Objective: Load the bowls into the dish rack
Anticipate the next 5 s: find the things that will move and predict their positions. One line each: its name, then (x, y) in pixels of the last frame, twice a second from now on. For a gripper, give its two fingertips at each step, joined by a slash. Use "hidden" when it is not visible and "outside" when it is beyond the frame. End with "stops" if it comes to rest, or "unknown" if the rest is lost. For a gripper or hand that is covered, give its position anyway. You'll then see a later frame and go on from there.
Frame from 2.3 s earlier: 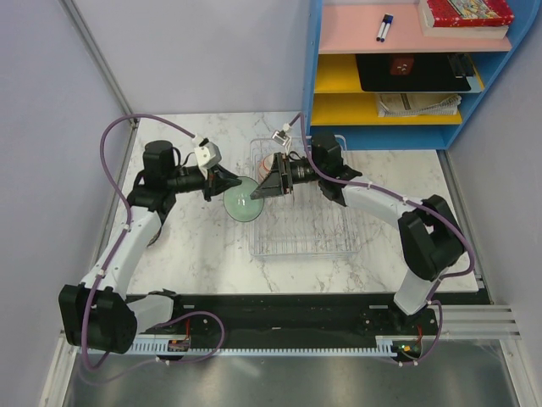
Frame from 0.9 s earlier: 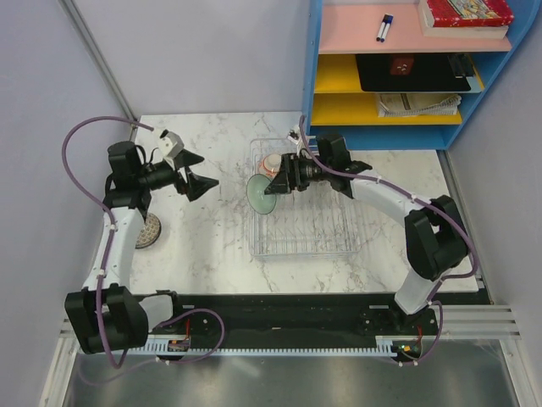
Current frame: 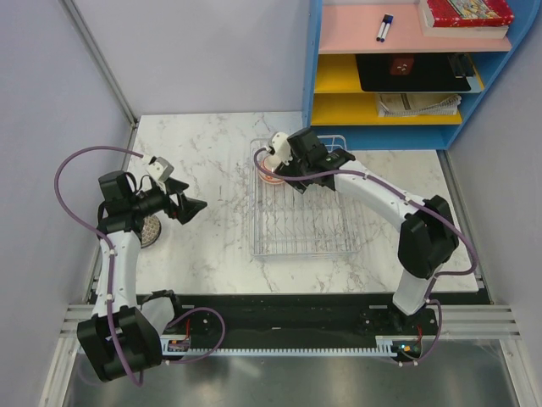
robot's left gripper: (189, 185)/(206, 202) (190, 187)/(206, 203) (190, 188)/(207, 204) (190, 188)/(207, 204) (190, 188)/(206, 204) (189, 188)/(206, 204) (188, 188)/(206, 204) (187, 187)/(204, 203) (141, 196)/(167, 200) (116, 219)/(145, 217) (116, 231)/(141, 229)
robot's right gripper: (298, 181)/(310, 163) (300, 190)/(308, 170) (297, 188)/(302, 168) (298, 188)/(301, 167) (299, 188)/(300, 167) (301, 194)/(303, 167) (298, 193)/(300, 166) (297, 192)/(301, 165) (288, 172)/(301, 143) (290, 193)/(302, 165) (290, 197)/(301, 170)

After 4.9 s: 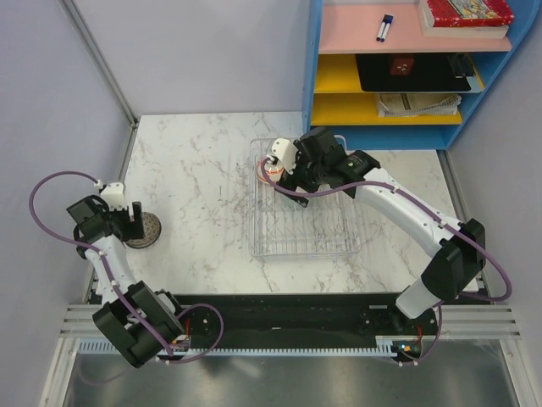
brown patterned bowl: (143, 230) (143, 230) (147, 228) (157, 222) (163, 216) (162, 213) (161, 220) stops
robot's left gripper: (115, 229)/(141, 226) (121, 232)/(136, 231) (127, 229)/(128, 229) (138, 219)/(138, 219) (156, 203)/(156, 203) (147, 203)/(147, 203) (142, 211)/(142, 211) (142, 211)/(142, 211) (140, 212)/(142, 212) (140, 220)/(149, 221) (142, 221)/(148, 222)

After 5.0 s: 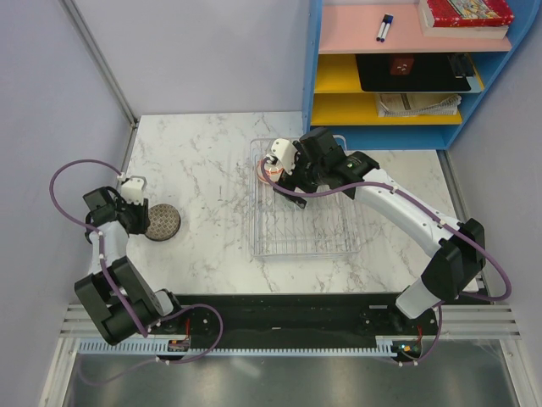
brown patterned bowl: (161, 222) (162, 221) (159, 206) (201, 193) (240, 195) (252, 198) (253, 193) (251, 194) (250, 195) (252, 193) hidden
robot's left gripper: (141, 221)/(149, 222) (144, 216)/(144, 216) (141, 197)/(141, 197) (190, 178)/(190, 178) (235, 175)/(235, 175) (249, 179)/(249, 179) (249, 173)/(249, 173) (247, 174)/(247, 174) (245, 178)/(245, 178) (251, 176)/(251, 176) (254, 183)/(254, 183)
robot's right gripper: (287, 198)/(299, 170) (287, 198)/(298, 171) (279, 193)/(293, 168) (259, 195)/(271, 175) (258, 192)/(265, 190) (260, 191)/(265, 189) (261, 196)/(266, 194) (270, 183)/(281, 178) (283, 183)/(295, 156) (268, 232)/(264, 202) (262, 231)/(256, 208)

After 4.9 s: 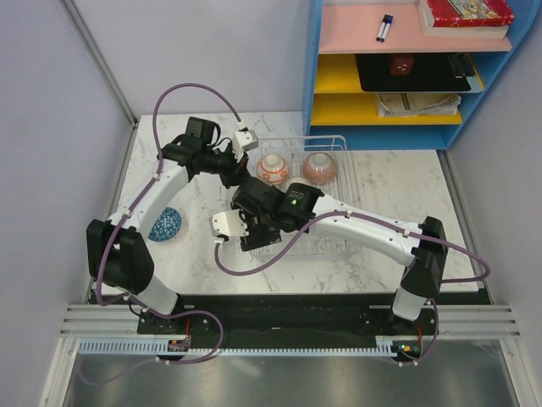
brown patterned bowl: hidden hidden (258, 194) (258, 194) (258, 195) (261, 188) (269, 176) (265, 187) (270, 203) (275, 210) (274, 207)
robot's left gripper: (254, 181)/(254, 181) (254, 185)/(254, 185) (255, 185)/(255, 185) (251, 185)/(251, 186) (250, 169)/(260, 191) (197, 137)/(219, 154) (186, 189)/(207, 205) (183, 197)/(205, 211) stops
robot's right gripper: (263, 234)/(257, 209) (261, 230)/(257, 212) (261, 227)/(257, 217) (259, 220)/(259, 220) (260, 221)/(260, 221) (257, 212)/(257, 212) (272, 177)/(272, 177) (270, 184)/(270, 184) (276, 210)/(276, 210) (279, 204)/(279, 204) (279, 197)/(279, 197)

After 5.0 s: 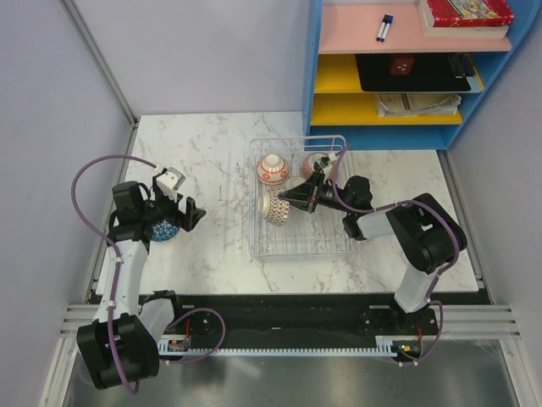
robot's right gripper: (279, 197)/(279, 197) (281, 198)/(281, 198) (280, 199)/(280, 199) (277, 200)/(277, 200) (279, 202)/(279, 202) (279, 204)/(279, 204) (281, 205)/(281, 205) (282, 205)/(282, 205) (287, 206)/(290, 208) (286, 203)/(290, 206) (284, 201)/(294, 205)

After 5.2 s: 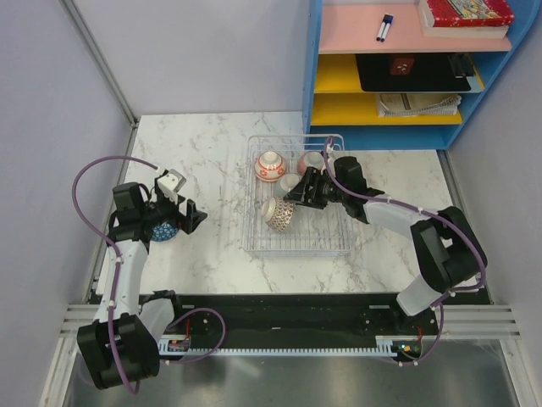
blue patterned bowl: (162, 224) (162, 224) (162, 224) (162, 224) (173, 226) (197, 222) (209, 213) stops
robot's left gripper: (185, 199)/(206, 213) (161, 202)/(186, 211) (132, 220)/(160, 223) (136, 230)/(162, 232) (157, 226)/(162, 227) (191, 207)/(193, 208) (200, 198)/(211, 204) (190, 190)/(208, 201) (171, 196)/(192, 205) (166, 199)/(187, 207) (166, 202)/(188, 210)
robot's right gripper: (285, 198)/(297, 201) (292, 184)/(306, 184) (297, 179)/(311, 176) (298, 175)/(312, 169) (298, 170)/(312, 163) (274, 178)/(286, 165) (247, 209)/(254, 191) (238, 212)/(245, 194) (256, 199)/(266, 183) (260, 215)/(269, 200) (259, 214)/(267, 200)

